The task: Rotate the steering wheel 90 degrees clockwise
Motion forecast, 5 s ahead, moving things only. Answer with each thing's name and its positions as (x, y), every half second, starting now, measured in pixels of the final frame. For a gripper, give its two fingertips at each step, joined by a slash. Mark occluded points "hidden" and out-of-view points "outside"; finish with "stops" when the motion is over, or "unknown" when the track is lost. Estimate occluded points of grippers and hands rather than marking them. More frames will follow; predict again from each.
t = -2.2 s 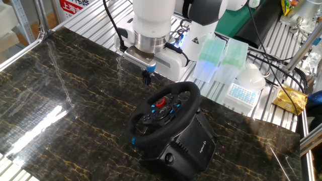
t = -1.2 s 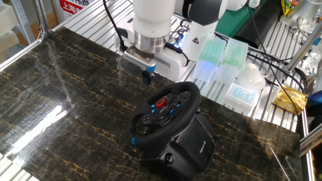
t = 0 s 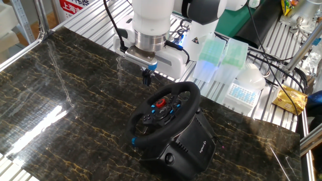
gripper: (147, 84)/(147, 84) (147, 84)/(147, 84) (147, 84)/(147, 84) (147, 84)/(147, 84) (147, 85)/(147, 85) (148, 88)/(148, 88) (152, 91)/(152, 91) (157, 91)/(157, 91) (158, 91)/(158, 91) (158, 94)/(158, 94) (159, 94)/(159, 94)

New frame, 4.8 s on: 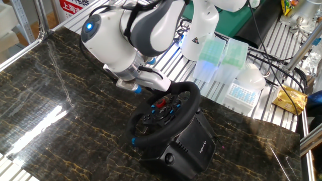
gripper: (158, 94)/(158, 94) (161, 93)/(161, 93) (165, 94)/(165, 94) (168, 96)/(168, 96) (172, 96)/(172, 96) (173, 97)/(173, 97) (174, 97)/(174, 97) (175, 96)/(175, 96) (179, 97)/(179, 97) (181, 97)/(181, 97) (182, 97)/(182, 97)

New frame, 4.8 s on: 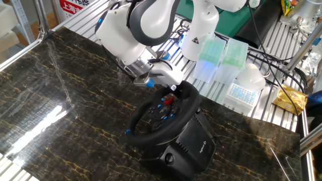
gripper: (182, 97)/(182, 97) (182, 97)/(182, 97) (182, 100)/(182, 100) (181, 103)/(181, 103) (182, 106)/(182, 106) (181, 108)/(181, 108) (180, 109)/(180, 109) (179, 111)/(179, 111) (181, 111)/(181, 111) (186, 108)/(186, 108) (186, 103)/(186, 103)

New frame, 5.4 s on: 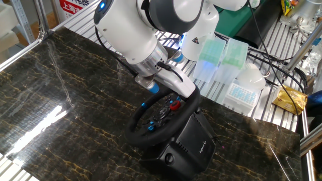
gripper: (187, 99)/(187, 99) (186, 95)/(186, 95) (184, 94)/(184, 94) (180, 90)/(180, 90) (175, 81)/(175, 81) (167, 70)/(167, 70) (159, 62)/(159, 62) (158, 62)/(158, 62) (157, 62)/(157, 62) (158, 62)/(158, 62) (157, 57)/(157, 57)

